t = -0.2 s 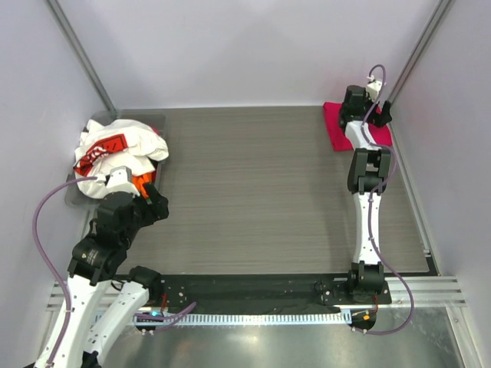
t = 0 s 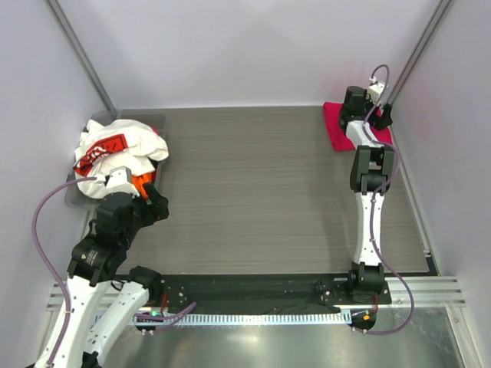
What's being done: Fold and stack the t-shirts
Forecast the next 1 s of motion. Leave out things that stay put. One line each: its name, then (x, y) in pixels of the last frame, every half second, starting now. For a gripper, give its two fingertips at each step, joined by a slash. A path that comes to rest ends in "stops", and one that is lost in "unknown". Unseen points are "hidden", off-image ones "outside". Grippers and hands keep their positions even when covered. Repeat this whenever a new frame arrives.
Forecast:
robot's right gripper: (374, 110)/(390, 121) (307, 82)/(334, 94) (290, 177)/(315, 188)

